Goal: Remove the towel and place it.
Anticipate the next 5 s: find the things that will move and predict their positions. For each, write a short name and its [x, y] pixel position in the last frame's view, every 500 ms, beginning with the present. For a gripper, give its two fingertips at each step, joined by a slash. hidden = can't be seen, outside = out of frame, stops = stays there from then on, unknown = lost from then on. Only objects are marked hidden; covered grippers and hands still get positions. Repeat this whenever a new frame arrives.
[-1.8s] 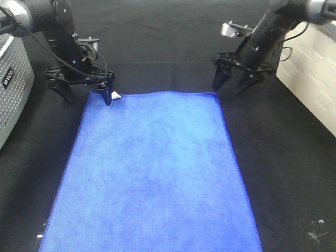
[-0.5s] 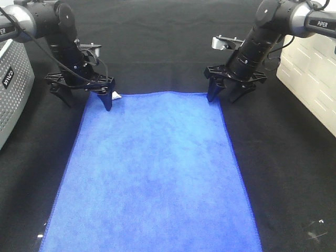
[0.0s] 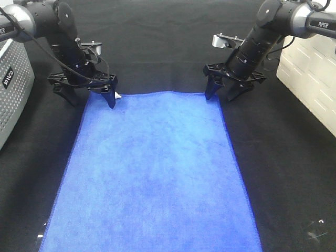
blue towel: [152, 181] [152, 181] [153, 181] [153, 181] [154, 181] [155, 175] [155, 165] [155, 164] [155, 163] [155, 165] [154, 166]
left gripper: [75, 106]/[112, 108] [83, 105]/[116, 109] [102, 105]/[133, 108] [108, 106]/[126, 109] [115, 107]/[121, 108] [122, 79]/[126, 80] [126, 54]/[130, 54] [129, 56]/[133, 55] [132, 62]/[136, 61] [133, 70]/[138, 68] [133, 74]/[137, 72]
right gripper: [207, 99]/[230, 100] [200, 97]/[221, 100] [186, 100]/[208, 99] [194, 101]/[206, 100] [199, 102]/[203, 100] [201, 72]/[205, 71] [203, 51]/[206, 49] [201, 47]/[205, 46] [200, 46]/[204, 46] [199, 50]/[203, 50] [200, 55]/[205, 55]

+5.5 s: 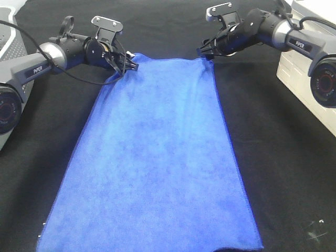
left gripper: [126, 70]/[130, 69] [124, 65]/[128, 62] [118, 57]/[127, 54] [114, 61]/[123, 57] [112, 71]/[121, 67] [117, 74]/[126, 71] [113, 74]/[121, 71] [107, 72]/[114, 69] [97, 66]/[110, 64] [65, 44]/[97, 46] [46, 22]/[82, 24]
right gripper: [206, 59]/[211, 58] [207, 60]/[212, 59] [203, 61]/[214, 58] [203, 69]/[221, 64] [203, 72]/[223, 66] [203, 73]/[224, 67] [203, 74]/[224, 68] [203, 74]/[224, 68] [204, 66]/[226, 61] [213, 35]/[240, 32] [228, 10]/[259, 8]

